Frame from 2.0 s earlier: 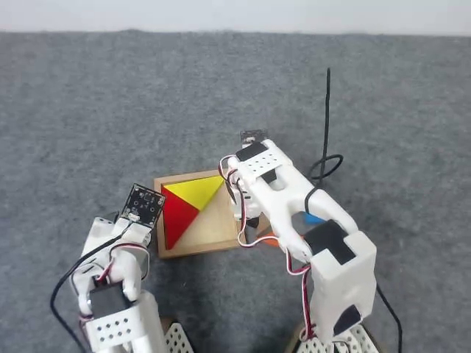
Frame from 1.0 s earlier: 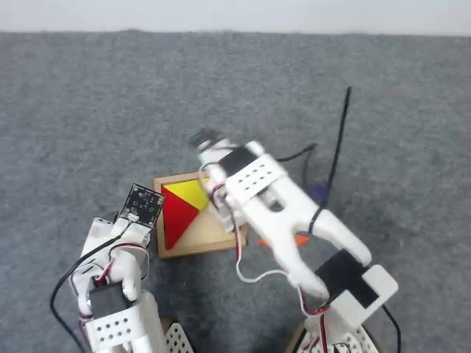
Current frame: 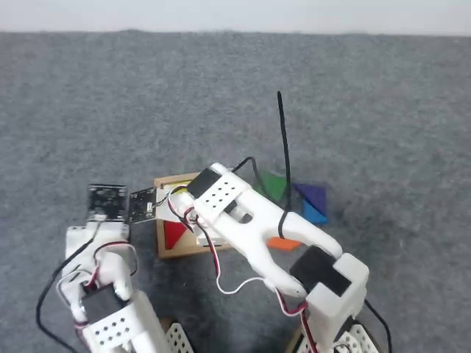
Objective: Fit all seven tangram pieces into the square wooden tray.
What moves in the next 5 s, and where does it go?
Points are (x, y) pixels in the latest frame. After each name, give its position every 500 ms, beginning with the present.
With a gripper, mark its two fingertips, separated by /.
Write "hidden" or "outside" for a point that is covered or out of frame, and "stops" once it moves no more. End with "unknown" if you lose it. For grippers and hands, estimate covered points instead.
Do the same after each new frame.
green square: (273, 187) (273, 187) (273, 187) (273, 187) (273, 187) (273, 187) hidden (273, 187) (271, 188) (271, 189) (271, 197)
left gripper: (118, 223)/(110, 213) (100, 224)/(88, 207) (100, 224)/(88, 207) (106, 222)/(97, 206) (110, 221)/(102, 205) stops
right gripper: (204, 239)/(208, 224) (195, 240)/(198, 226) (191, 242)/(193, 227) (199, 235)/(203, 221) (198, 231)/(203, 219) (191, 232)/(196, 219) (231, 211)/(239, 196) (266, 197)/(280, 174) stops

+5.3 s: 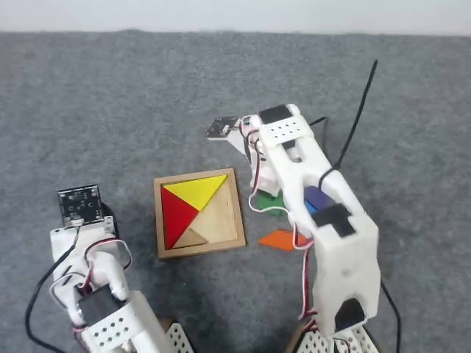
green square: (271, 201) (273, 200) (276, 199) (267, 201) (240, 211) (213, 220) (213, 219) (213, 218) (212, 217) (211, 220) (204, 229)
right gripper: (269, 196)/(279, 176) (267, 199)/(279, 179) (265, 202)/(278, 182) (253, 208)/(268, 188) (226, 216)/(241, 197) (199, 225)/(215, 207) (206, 215)/(219, 198) (212, 208)/(222, 193) (215, 207)/(225, 193) (216, 209)/(225, 197) (203, 220)/(211, 209)

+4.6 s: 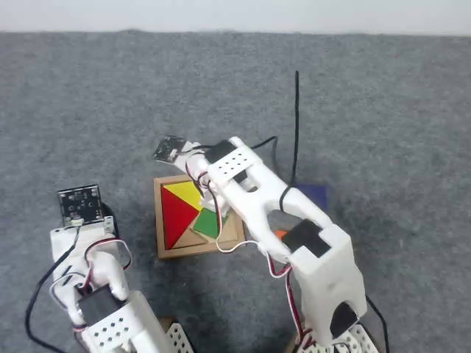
small tan triangle: (190, 239) (180, 243) stops
green square: (210, 223) (202, 231) (202, 231) (202, 231) (202, 231) (202, 231) (202, 231) (200, 230) hidden (198, 230) (198, 230)
right gripper: (215, 213)/(223, 201) (200, 222)/(208, 211) (243, 191)/(252, 182) (255, 191)/(264, 182) (266, 191)/(277, 183) (278, 190)/(289, 183) (217, 228)/(225, 218) (203, 238)/(211, 227) (198, 237)/(207, 226) (200, 234)/(208, 223) (195, 234)/(204, 223)

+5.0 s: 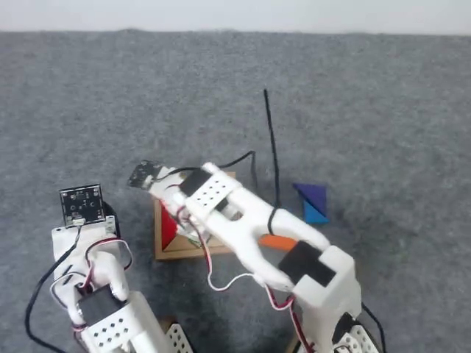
purple triangle: (314, 196) (314, 196) hidden hidden (315, 196) (319, 198) (322, 202) (323, 206) (324, 210) (326, 212) (328, 212)
right gripper: (195, 234)/(204, 223) (196, 229)/(205, 218) (255, 216)/(264, 207) (282, 205)/(295, 193) (302, 199)/(317, 185) (307, 200)/(324, 186) (310, 199)/(327, 185) (312, 195)/(329, 183) (316, 191)/(332, 179) (318, 197)/(335, 186) (318, 213)/(336, 202)

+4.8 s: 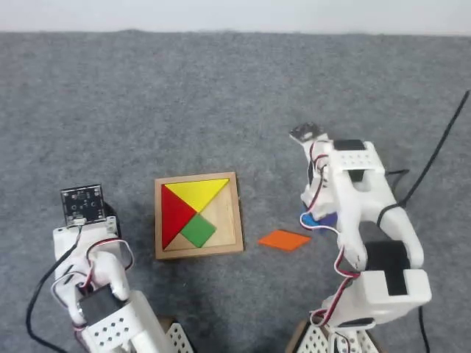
right gripper: (316, 213)/(334, 201) (321, 212)/(339, 203) (325, 211)/(345, 204) (329, 212)/(349, 205) (325, 215)/(344, 207) (323, 216)/(342, 207) (323, 214)/(342, 204) (321, 214)/(339, 203) stops

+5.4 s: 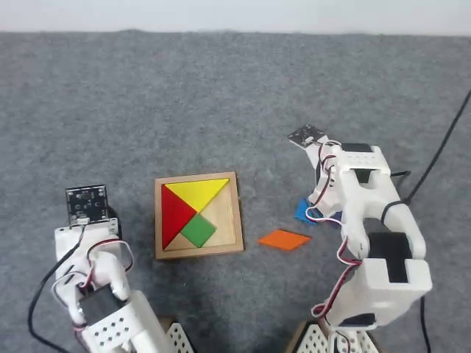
right gripper: (325, 215)/(341, 202) (325, 215)/(341, 202) (325, 215)/(342, 203) (324, 218)/(342, 204) (322, 218)/(339, 204) (322, 217)/(339, 204) (322, 216)/(338, 203) (321, 214)/(335, 200) (321, 213)/(334, 198) (321, 212)/(332, 196) (321, 210)/(332, 195)

